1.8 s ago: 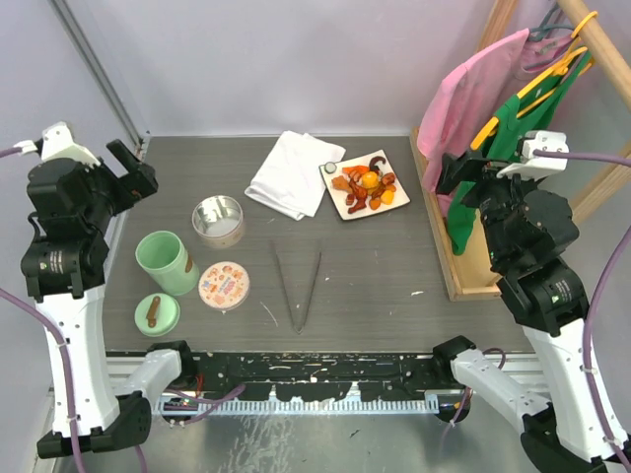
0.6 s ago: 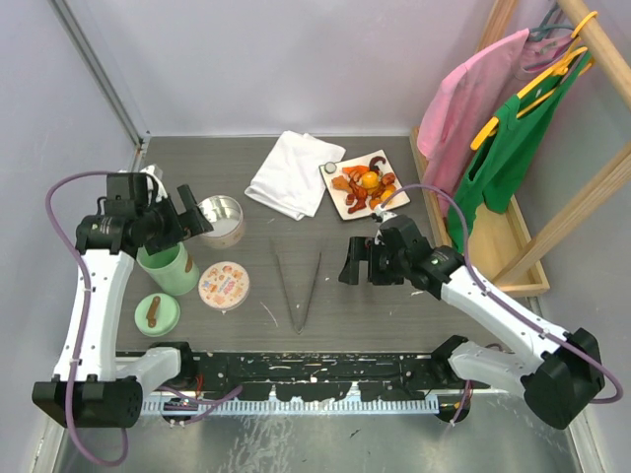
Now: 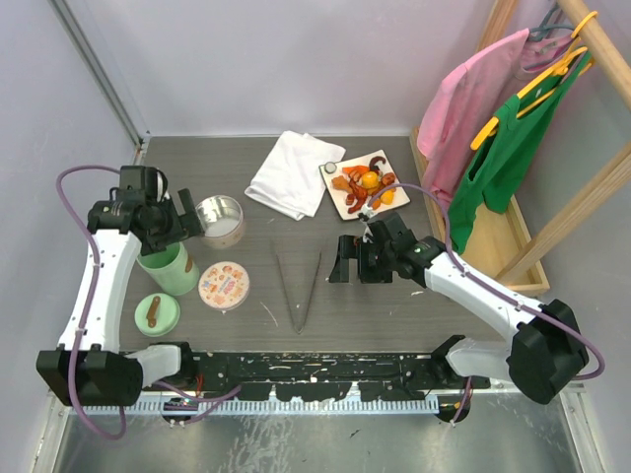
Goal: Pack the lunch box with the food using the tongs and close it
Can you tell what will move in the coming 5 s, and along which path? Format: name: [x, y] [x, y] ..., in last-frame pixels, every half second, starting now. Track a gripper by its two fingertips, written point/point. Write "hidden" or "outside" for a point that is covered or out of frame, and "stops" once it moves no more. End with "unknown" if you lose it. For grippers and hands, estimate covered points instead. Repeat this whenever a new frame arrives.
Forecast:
mint green cylindrical container: [169, 264] [172, 265] [196, 262] [224, 255] [243, 252] [246, 251] [246, 251] [246, 251] [246, 251] [246, 251] [242, 248]
round steel lunch bowl: [218, 222] [218, 222] [218, 222] [218, 222] [218, 222] [218, 222] [218, 222] [218, 222] [205, 232] [189, 245] [185, 250]
round pink patterned lid: [224, 286] [226, 286] [247, 288] [261, 297] [266, 305] stops
robot's left gripper: [167, 247]/[202, 233] [186, 253]/[219, 240] [213, 246]/[239, 231] [242, 246]/[267, 233] [265, 242]/[290, 231] [243, 223]/[275, 215] [176, 232]/[209, 214] [172, 238]/[201, 218] [161, 248]/[191, 230] [133, 277]/[165, 259] [130, 285]/[163, 267]
robot's right gripper: [331, 279]/[360, 280] [331, 280]/[360, 280] [332, 282]/[361, 282] [334, 282]/[364, 283] [337, 283]/[368, 283] [337, 286]/[370, 286] [293, 256]/[326, 251] [271, 243]/[303, 240] [275, 257]/[306, 255] [279, 265]/[310, 264] [245, 254]/[272, 256]

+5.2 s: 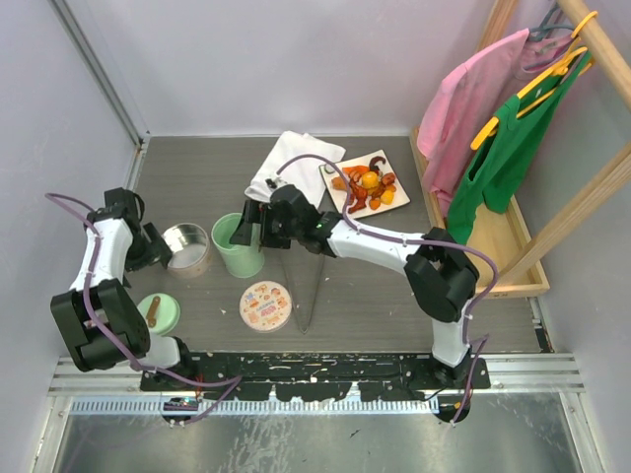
mint green cylindrical container: [238, 245] [235, 241] [236, 238] [237, 234] stops
round pink patterned lid: [266, 306] [266, 306] [266, 306] [266, 306] [264, 306] [252, 306] stops
metal tongs: [301, 284] [301, 284] [301, 284] [301, 284] [303, 284] [319, 283] [328, 281] stops
robot's left gripper: [129, 285]/[162, 267] [153, 269]/[180, 245] [201, 290]/[217, 267] [234, 267]/[250, 248] [238, 250]/[255, 234] [221, 265]/[244, 252] [206, 269]/[233, 262] [192, 269]/[223, 261] [190, 269]/[221, 261] [186, 270]/[218, 260] [181, 272]/[213, 261]
robot's right gripper: [233, 240]/[260, 243] [244, 224]/[273, 222] [302, 242]/[333, 240] [315, 283]/[346, 286] [292, 296]/[325, 294] [310, 301]/[342, 293] [334, 313]/[365, 299] [331, 310]/[360, 296] [327, 310]/[356, 295] [325, 298]/[353, 285] [325, 298]/[352, 285]

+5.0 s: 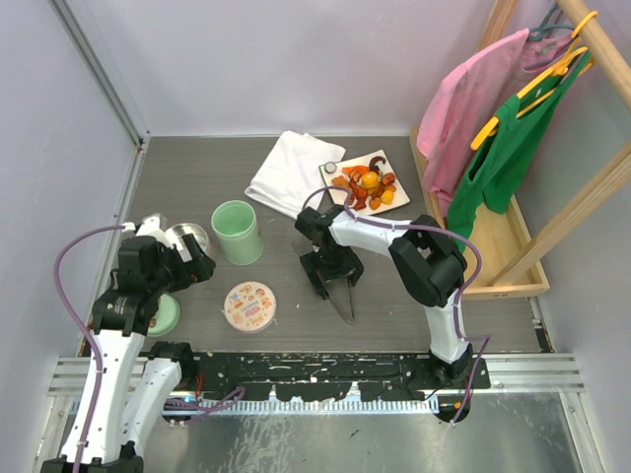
metal tongs: [329, 278] [322, 263] [320, 244] [349, 213] [369, 189] [361, 189] [361, 179] [366, 174] stops
robot's left gripper: [180, 273]/[213, 262] [185, 275]/[217, 264] [190, 270]/[222, 261] [182, 268]/[215, 259] [166, 271]/[201, 258] stops
robot's right gripper: [325, 297]/[352, 285] [322, 289]/[342, 280] [316, 259]/[337, 252] [350, 216]/[372, 214] [362, 206]/[382, 203] [352, 209]/[371, 204] [355, 191]/[373, 188] [357, 190]/[375, 188] [356, 190]/[373, 189] [356, 188]/[369, 187] [359, 189]/[366, 188]

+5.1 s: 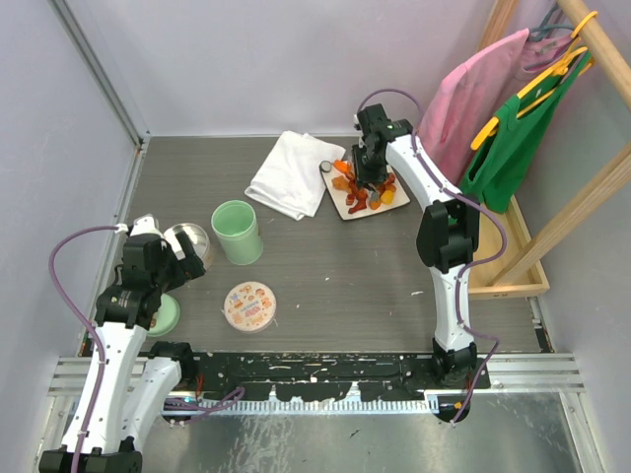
robot's right gripper: [358, 189]/[367, 188] [355, 178]/[372, 175] [356, 187]/[372, 182] [356, 187]/[370, 182] [357, 188]/[368, 185] [360, 187]/[371, 183] stops

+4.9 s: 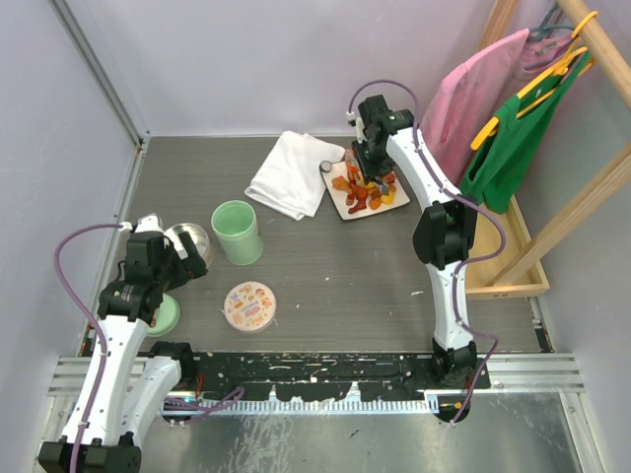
metal tongs: [368, 171] [373, 169] [371, 169] [363, 171] [362, 173] [364, 173] [367, 170] [370, 170] [372, 170] [366, 171] [339, 179]
orange toy shrimp: [350, 161] [351, 161] [351, 163] [350, 163] [350, 163] [349, 162] [351, 159] [353, 158] [355, 158] [346, 156] [311, 161]
robot's right gripper: [366, 183]/[374, 181] [372, 185]/[379, 183] [366, 175]/[379, 171] [360, 185]/[375, 180] [361, 187]/[372, 182] [362, 184]/[371, 181] [366, 179]/[375, 177] [370, 180]/[379, 177] [371, 182]/[380, 179] [367, 181]/[376, 178] [338, 186]/[348, 182]

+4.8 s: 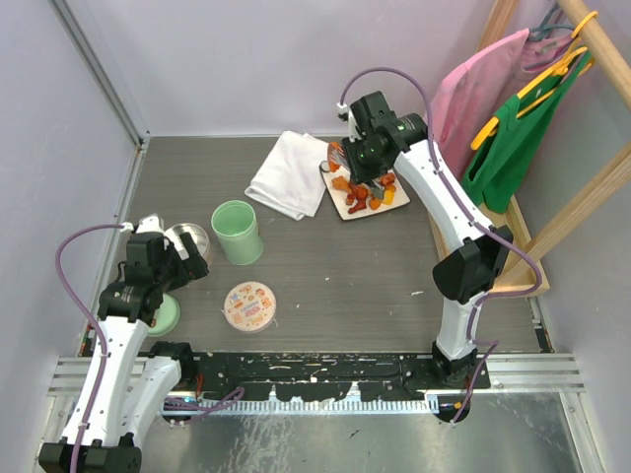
metal tongs: [357, 172] [310, 189] [278, 209] [272, 219] [307, 210] [356, 196] [352, 188] [348, 185] stops
orange toy shrimp: [334, 156] [273, 170] [236, 193] [230, 208] hidden hidden hidden hidden hidden hidden hidden
robot's right gripper: [354, 183]/[363, 180] [309, 199]/[318, 194] [275, 223]/[283, 217] [269, 234]/[278, 228] [267, 233]/[281, 224] [346, 206]/[362, 201] [350, 205]/[364, 200] [350, 201]/[363, 194] [350, 204]/[363, 197] [349, 204]/[362, 197] [346, 205]/[358, 199]

